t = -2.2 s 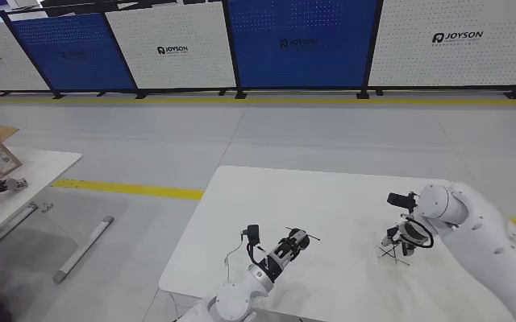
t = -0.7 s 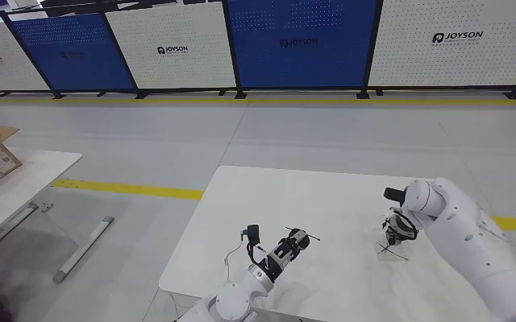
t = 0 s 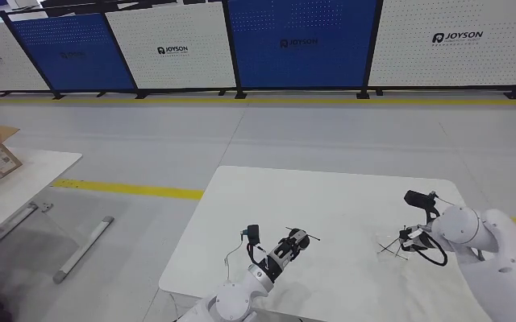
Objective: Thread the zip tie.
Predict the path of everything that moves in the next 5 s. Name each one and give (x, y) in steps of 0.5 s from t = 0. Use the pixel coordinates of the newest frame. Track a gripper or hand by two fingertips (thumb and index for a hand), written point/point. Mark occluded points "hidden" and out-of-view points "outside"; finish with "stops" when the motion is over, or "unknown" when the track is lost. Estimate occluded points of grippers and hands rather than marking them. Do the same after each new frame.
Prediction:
black zip tie: (401, 242) (401, 234) (401, 236) (401, 231) (395, 233) (389, 235) (383, 236) (377, 238) (367, 241) (354, 238) (350, 236)
robot's right gripper: (400, 241)/(400, 242) (400, 234)/(401, 234) (398, 235)/(399, 235) (399, 229)/(399, 229) (390, 240)/(390, 240) (381, 229)/(381, 229) (364, 230)/(364, 230) (367, 232)/(367, 232) (363, 238)/(363, 238) (359, 232)/(359, 232) (348, 233)/(348, 233)

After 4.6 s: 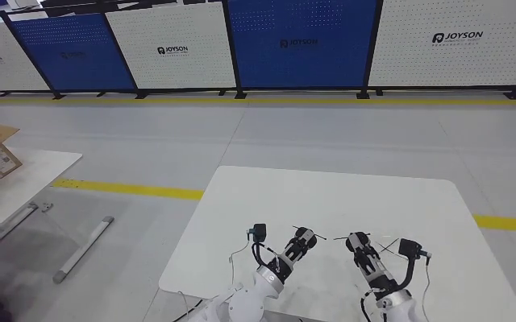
black zip tie: (352, 237) (349, 236) (346, 235) (345, 235) (344, 235) (342, 236) (340, 234) (341, 235) (344, 235) stops
robot's right gripper: (350, 233)/(350, 233) (347, 233)/(347, 233) (342, 231)/(343, 231) (344, 232)/(345, 232) (345, 232)/(345, 232) (341, 232)/(341, 232) (337, 231)/(337, 232) (340, 231)/(340, 231) stops

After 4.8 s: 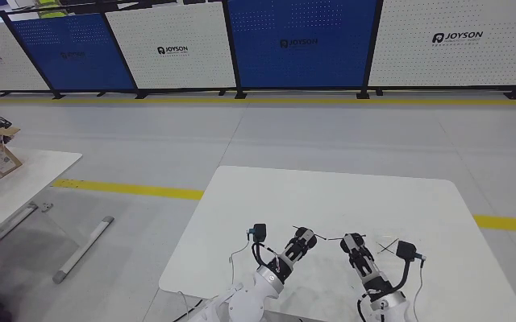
black zip tie: (347, 237) (345, 237) (344, 237) (342, 236) (340, 236) (336, 235) (341, 234) (340, 235) stops
robot's left gripper: (313, 229)/(313, 229) (313, 229)/(313, 229) (313, 229)/(313, 229) (313, 229)/(313, 229) (313, 229)/(313, 229) (315, 228)/(315, 228) (312, 226)/(312, 226) (311, 233)/(318, 226) (317, 235)/(322, 231) (320, 231)/(320, 231) (323, 235)/(323, 235)
robot's right gripper: (345, 234)/(345, 234) (342, 233)/(342, 233) (345, 233)/(345, 233) (341, 233)/(341, 233) (336, 233)/(336, 233) (332, 231)/(332, 231) (339, 231)/(339, 231) (339, 231)/(339, 231) (339, 231)/(339, 231) (338, 231)/(338, 231) (335, 232)/(335, 232)

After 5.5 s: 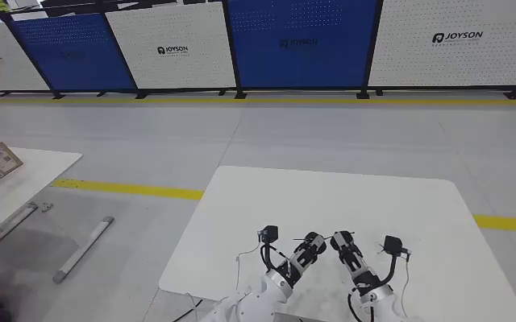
black zip tie: (311, 238) (314, 236) (315, 234) (315, 235) (306, 224) (300, 217) (304, 218) (308, 222) (312, 229) (314, 230) (316, 231)
black zip tie: (335, 236) (338, 236) (339, 235) (338, 236) (330, 220) (322, 212) (325, 212) (329, 217) (336, 225) (337, 227) (340, 229)
robot's left gripper: (323, 235)/(324, 235) (316, 231)/(322, 228) (318, 232)/(320, 231) (321, 233)/(321, 233) (310, 220)/(311, 220) (303, 214)/(303, 213) (307, 214)/(307, 213) (310, 216)/(310, 216) (318, 226)/(318, 226) stops
robot's right gripper: (335, 232)/(335, 232) (337, 232)/(337, 232) (338, 231)/(338, 232) (337, 232)/(337, 232) (335, 235)/(349, 239) (327, 236)/(358, 239) (319, 240)/(357, 238) (321, 239)/(361, 235) (319, 236)/(353, 230) (320, 234)/(339, 229) (320, 232)/(335, 228)

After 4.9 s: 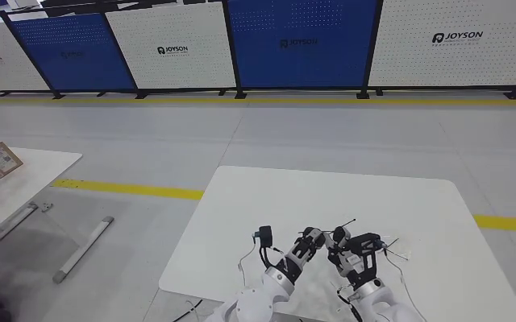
black zip tie: (339, 229) (340, 228) (340, 228) (341, 228) (343, 228) (345, 228) stops
robot's right gripper: (321, 232)/(336, 228) (317, 233)/(333, 229) (318, 233)/(334, 229) (323, 231)/(331, 229) (326, 232)/(326, 232) (324, 234)/(327, 233) (324, 232)/(335, 230) (329, 230)/(330, 229) (327, 231)/(327, 231) (324, 234)/(337, 230) (329, 232)/(337, 229)

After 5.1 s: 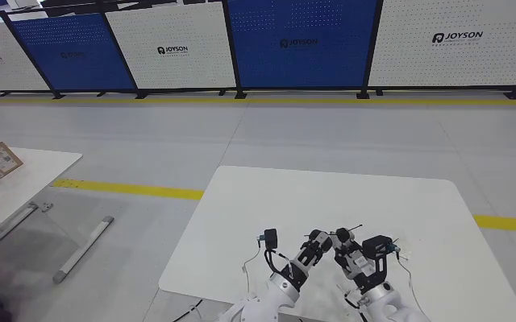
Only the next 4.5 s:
black zip tie: (322, 234) (322, 234) (322, 234) (323, 235) (322, 235) (320, 234) (306, 224) (293, 217) stops
black zip tie: (345, 232) (348, 232) (344, 232) (341, 233) (337, 234) (331, 235) (315, 228) (302, 222) stops
robot's left gripper: (327, 231)/(327, 230) (327, 231)/(327, 230) (327, 231)/(327, 230) (329, 231)/(329, 230) (329, 227)/(329, 227) (328, 229)/(328, 229) (312, 216)/(312, 216) (296, 213)/(296, 212) stops
robot's right gripper: (329, 232)/(337, 229) (330, 232)/(335, 230) (333, 231)/(333, 231) (329, 232)/(329, 232) (328, 234)/(328, 234) (326, 233)/(326, 233) (338, 234)/(360, 229) (416, 244)/(443, 247) (449, 248)/(471, 256) (449, 248)/(471, 256)

